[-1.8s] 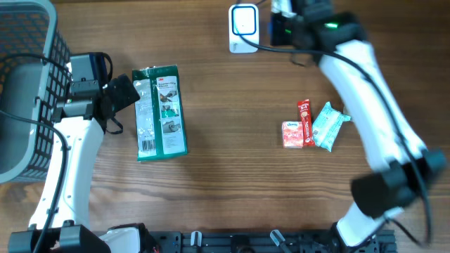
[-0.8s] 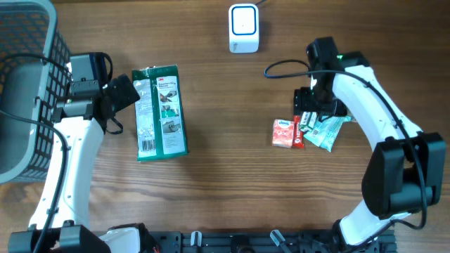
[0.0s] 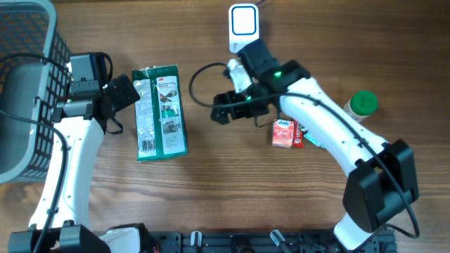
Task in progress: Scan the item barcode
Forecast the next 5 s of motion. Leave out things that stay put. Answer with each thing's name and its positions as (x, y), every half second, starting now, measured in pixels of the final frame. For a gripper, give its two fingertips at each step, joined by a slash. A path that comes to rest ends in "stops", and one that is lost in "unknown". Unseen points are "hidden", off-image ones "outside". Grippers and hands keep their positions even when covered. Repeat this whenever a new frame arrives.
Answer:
green 3M glove packet: (160, 112) (160, 112) (160, 112) (160, 112) (160, 112) (160, 112) (165, 112) (185, 116) (198, 119) (192, 124) (194, 122)
robot's left gripper: (91, 104)/(126, 89) (91, 104)/(126, 89) (91, 104)/(126, 89) (91, 104)/(126, 89) (96, 93)/(129, 77) (124, 108)/(124, 108) (138, 117)/(138, 117) (172, 117)/(172, 117) (176, 118)/(176, 118) stops
robot's right gripper: (214, 117)/(240, 111) (194, 117)/(220, 111) (185, 122)/(215, 115) (186, 114)/(217, 109) (190, 113)/(221, 110) (194, 107)/(226, 105) (205, 108)/(236, 107) (219, 107)/(246, 110) (205, 120)/(225, 125) (184, 126)/(202, 132) (191, 125)/(199, 128)

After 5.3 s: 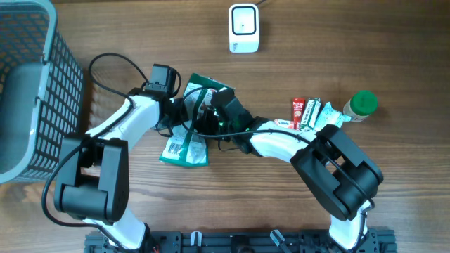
green 3M glove packet: (195, 121) (199, 117) (210, 98) hidden hidden (235, 2) (232, 4) (230, 6) (242, 9) (253, 28) (227, 106)
robot's left gripper: (175, 117)/(175, 117) (135, 98)/(138, 97) (110, 104)/(141, 90) stops
robot's right gripper: (196, 125)/(197, 125) (199, 123)/(200, 123) (214, 106)/(215, 106) (223, 38)/(224, 36) outside outside (214, 7)/(214, 6) (214, 9)/(215, 8) (218, 10)/(218, 9) (241, 17)/(242, 15) (231, 109)/(244, 102)

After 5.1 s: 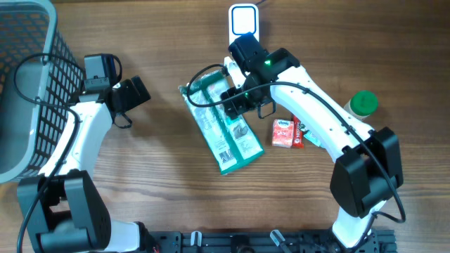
robot's left gripper: (110, 104)/(141, 90) (110, 104)/(141, 90) (110, 104)/(141, 90) (110, 104)/(141, 90) (110, 104)/(141, 90) (110, 104)/(141, 90) (110, 104)/(141, 90) (110, 104)/(141, 90) (110, 104)/(141, 90) (92, 83)/(130, 68) (42, 145)/(93, 133)
robot's right gripper: (225, 113)/(250, 101) (217, 104)/(246, 91) (209, 91)/(238, 78) (234, 61)/(274, 42) (362, 115)/(422, 101) (359, 128)/(413, 121) (330, 123)/(368, 122) (324, 128)/(360, 128) stops

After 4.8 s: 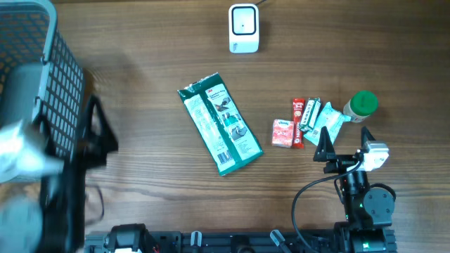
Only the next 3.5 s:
robot's left gripper: (46, 110)/(96, 96) (59, 164)/(106, 156) (81, 129)/(128, 139) (110, 124)/(148, 126) (112, 136)/(148, 131) stops

